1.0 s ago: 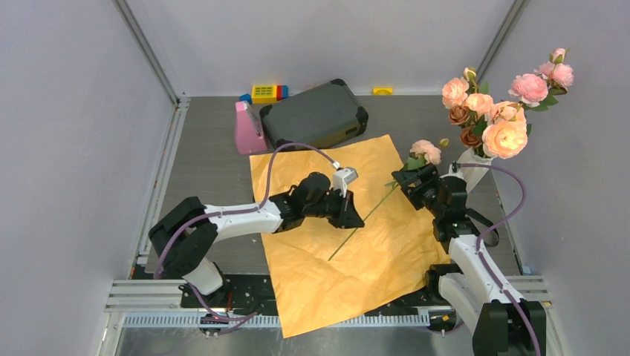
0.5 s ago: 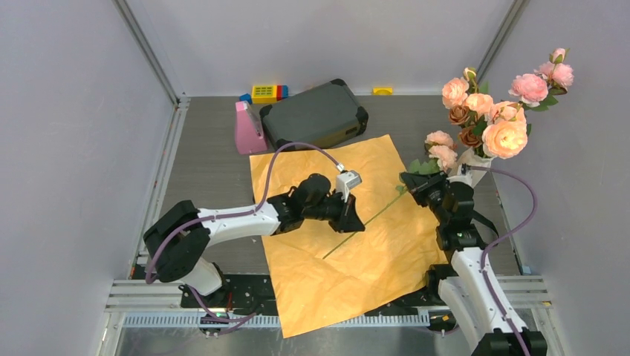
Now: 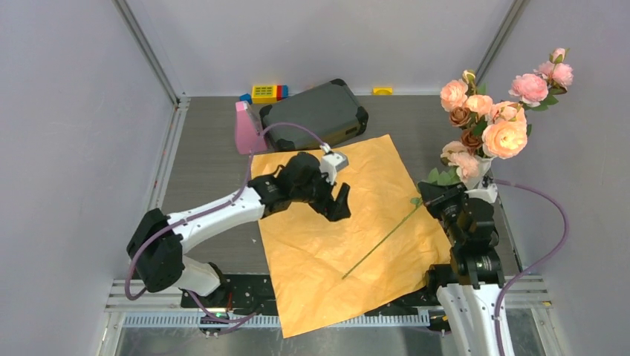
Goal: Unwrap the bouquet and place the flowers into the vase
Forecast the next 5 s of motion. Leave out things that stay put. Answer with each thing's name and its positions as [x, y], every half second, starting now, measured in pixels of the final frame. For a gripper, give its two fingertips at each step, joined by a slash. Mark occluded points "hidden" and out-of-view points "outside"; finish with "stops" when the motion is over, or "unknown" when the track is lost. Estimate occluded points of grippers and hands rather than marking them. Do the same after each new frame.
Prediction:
peach rose with long green stem: [418, 205] [458, 209] [452, 201] [479, 147] [508, 100] [530, 73] [537, 69] [543, 71] [525, 89] [523, 104] [522, 118]
bunch of peach, pink and brown roses: [502, 110] [528, 123] [527, 114] stops
robot's left gripper: [333, 200]/[350, 214] [280, 167]/[305, 178] [274, 170]/[299, 179] [273, 170]/[298, 180] [265, 168]/[291, 178] [251, 164]/[278, 170] [243, 164]/[272, 169] [238, 162]/[268, 166] [232, 160]/[262, 163] stops
robot's right gripper: [421, 184]/[421, 185] [460, 190]/[461, 191] [443, 183]/[444, 183] [449, 147]/[451, 147] [504, 94]/[506, 95] [527, 58]/[530, 58] [542, 44]/[544, 45] [554, 45]/[556, 46] [522, 86]/[524, 87] [516, 110]/[517, 111] [509, 123]/[514, 126]

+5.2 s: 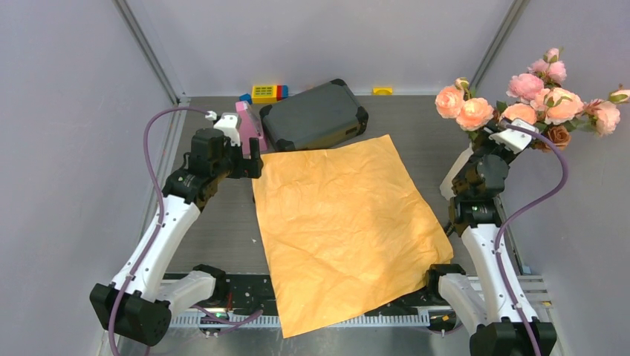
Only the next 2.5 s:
robot's left gripper: [232, 160]/[262, 162] [231, 160]/[261, 162] [231, 159]/[261, 162] [225, 160]/[256, 160] [218, 161]/[249, 159] [214, 161]/[246, 159]
robot's right gripper: [503, 123]/[518, 132] [492, 125]/[518, 140] [476, 132]/[504, 147] [447, 145]/[472, 158] [415, 153]/[440, 162] [389, 147]/[418, 150]

